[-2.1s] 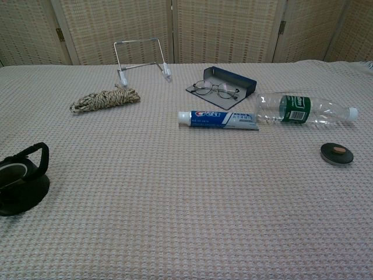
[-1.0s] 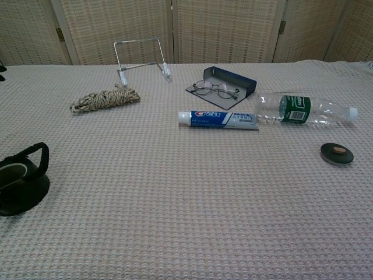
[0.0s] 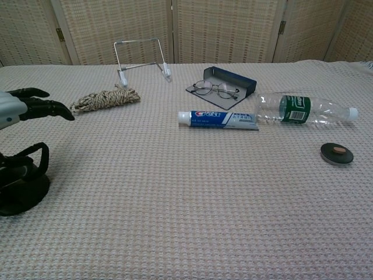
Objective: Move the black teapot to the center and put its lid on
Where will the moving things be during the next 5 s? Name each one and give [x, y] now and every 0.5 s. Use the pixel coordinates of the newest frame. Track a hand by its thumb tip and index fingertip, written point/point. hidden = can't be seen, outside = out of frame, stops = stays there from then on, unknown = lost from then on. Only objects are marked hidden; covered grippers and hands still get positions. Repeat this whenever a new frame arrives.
black teapot: [20, 182] [24, 180] [30, 176] [40, 172] [85, 155] [133, 139] [174, 132] [205, 134] [211, 140] [214, 146] [214, 147]
left robot hand: [30, 160]/[74, 120] [41, 156]/[69, 134] [51, 150]/[60, 151] [49, 142]/[49, 146] [70, 119]/[70, 117] [124, 101]/[127, 97] [182, 96]/[182, 94] [216, 99]/[217, 98] [224, 105]/[226, 106] [222, 111]/[228, 111] [212, 121]/[229, 114]

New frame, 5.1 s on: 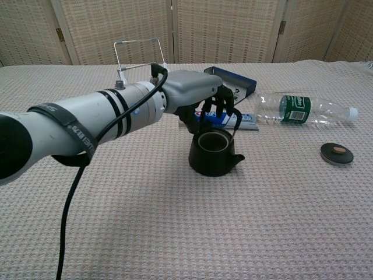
black teapot lid with wooden knob: [337, 154] [337, 154] [337, 154] [337, 154] [337, 154] [337, 154] [337, 154] [337, 154] [338, 155] [339, 155] [324, 145]
left robot hand: [210, 123]/[230, 115] [192, 123]/[202, 121] [162, 109]/[179, 95] outside outside outside outside outside outside outside outside
right robot hand: outside outside outside outside outside outside [368, 164]/[337, 118] [354, 171]/[329, 136] [347, 171]/[327, 143] [343, 167]/[328, 144] [326, 157]/[311, 136]

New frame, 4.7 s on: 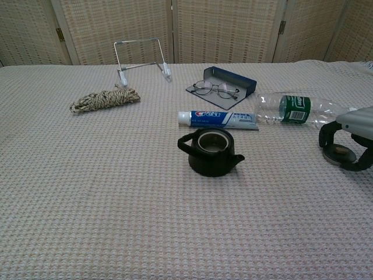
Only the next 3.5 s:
black teapot lid with wooden knob: [340, 155] [313, 139] [242, 126] [224, 134] [213, 139] stops
right robot hand: [341, 166]/[328, 145] [316, 151]/[300, 130] [247, 139]/[231, 118] [231, 142]/[213, 120] [226, 137]/[201, 113] [234, 144]/[203, 122] [232, 160]/[212, 141] [280, 121]/[259, 99]

